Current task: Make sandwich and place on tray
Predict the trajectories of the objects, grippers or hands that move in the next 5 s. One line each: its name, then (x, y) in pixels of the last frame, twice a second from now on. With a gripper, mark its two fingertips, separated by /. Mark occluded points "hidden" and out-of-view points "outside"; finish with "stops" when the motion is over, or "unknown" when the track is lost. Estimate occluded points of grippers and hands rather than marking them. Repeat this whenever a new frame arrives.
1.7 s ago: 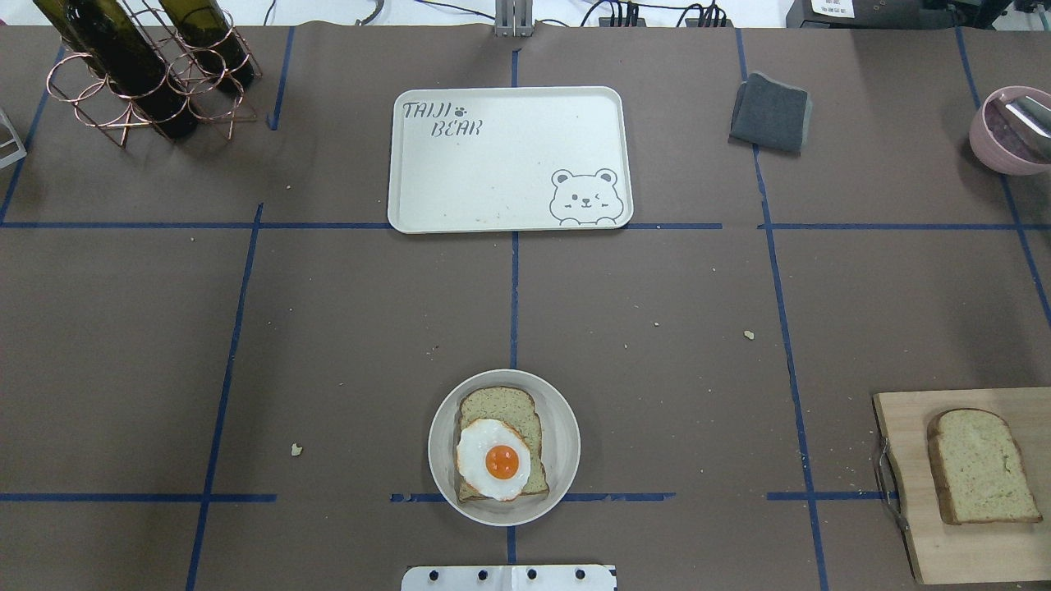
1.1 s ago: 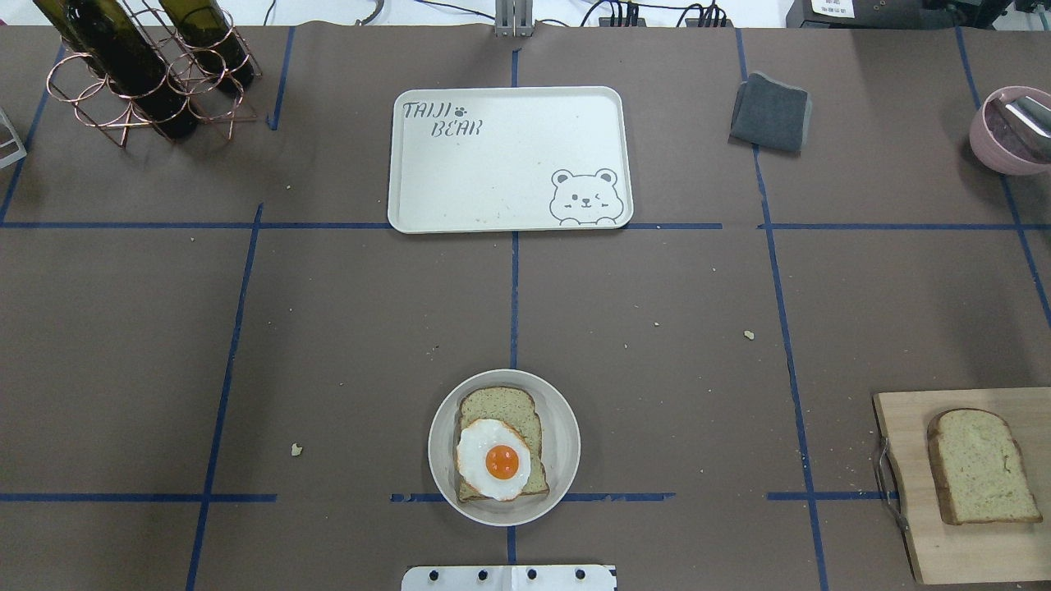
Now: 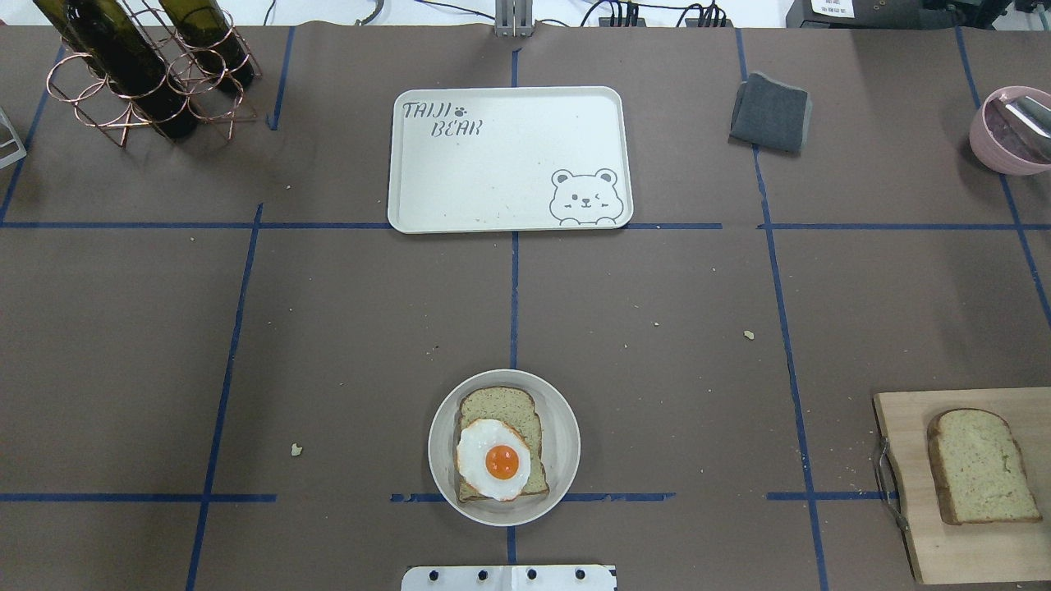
plain bread slice: (984, 466) (984, 466) (984, 466) (983, 467) (979, 470) (966, 474) (944, 476) (791, 404) (606, 388) (507, 419) (496, 442)
robot's right gripper: outside (1037, 423)/outside (1000, 441)/(1039, 435) (993, 451)/(1026, 445) (1006, 453)/(1010, 452) (1002, 457)/(1004, 457) (969, 443)/(970, 443) (827, 369)/(828, 369) (624, 350)/(625, 349) (530, 407)/(532, 407) (533, 423)/(535, 423)

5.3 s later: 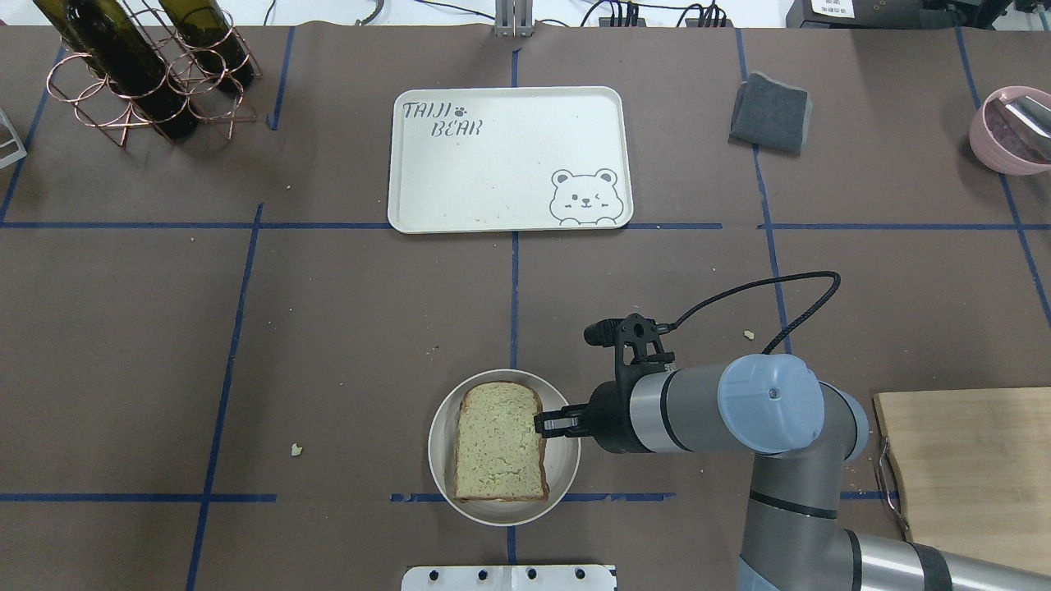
plain bread slice: (499, 442) (507, 438) (504, 438) (504, 438) (504, 438) (504, 438) (504, 438) (504, 438) (504, 438) (504, 427) (503, 343)
round white plate: (504, 447) (504, 447) (504, 447) (504, 447) (504, 447) (504, 447) (504, 447) (504, 447) (504, 447) (504, 436) (503, 358)
plain bread slice: (501, 445) (501, 445) (501, 445) (501, 445) (501, 445) (501, 445) (501, 445) (501, 445) (501, 445) (501, 434) (500, 356)
fried egg: hidden (494, 460) (494, 460) (494, 460) (494, 460) (494, 460) (494, 460) (494, 460) (494, 460) (494, 448) (495, 368)
robot's left gripper: outside outside outside outside outside (151, 257)/(197, 269) (316, 342)/(359, 336) (398, 407)/(427, 401) (415, 439)/(440, 434) (427, 444)/(447, 441) (439, 434)/(441, 434)
robot's right gripper: (540, 422)/(543, 422) (538, 409)/(560, 406) (580, 342)/(639, 338) (731, 257)/(789, 245) (953, 247)/(1013, 228) outside outside outside stops

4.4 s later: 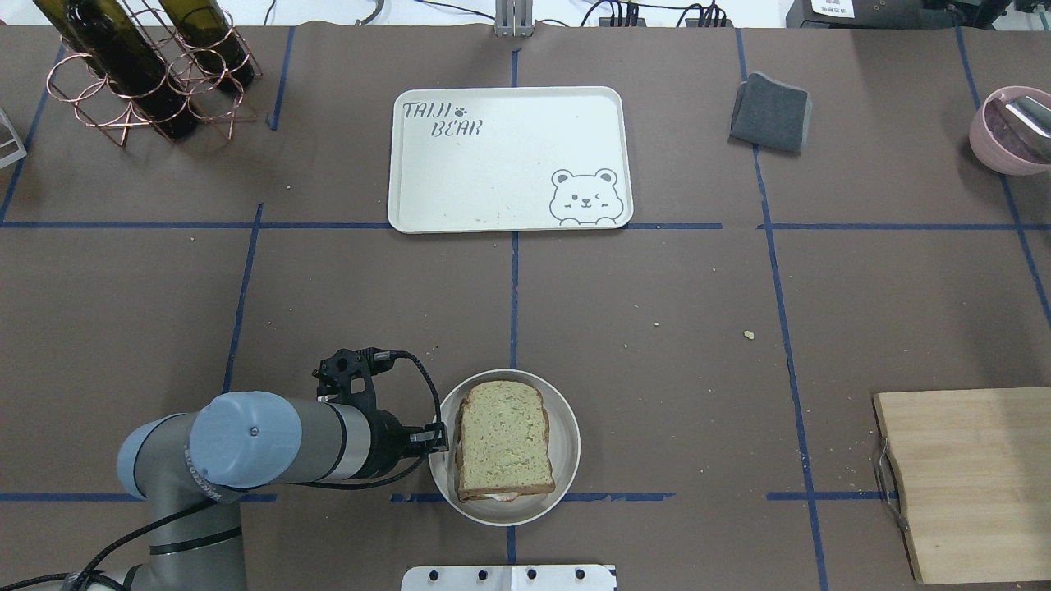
plain bread slice: (504, 438) (504, 355) (503, 272) (504, 190) (517, 122) stops
round white plate: (504, 447) (503, 369) (502, 291) (502, 215) (512, 146) stops
plain bread slice: (501, 445) (500, 367) (500, 290) (501, 213) (512, 144) stops
fried egg: (494, 460) (495, 380) (495, 300) (498, 221) (509, 151) stops
robot's left gripper: (425, 444)/(446, 441) (439, 440)/(441, 440) (428, 348)/(430, 348) (437, 193)/(439, 193) (449, 147)/(451, 147) (446, 146)/(457, 144) (403, 128)/(449, 122) (256, 125)/(318, 138) outside/(13, 119) outside outside

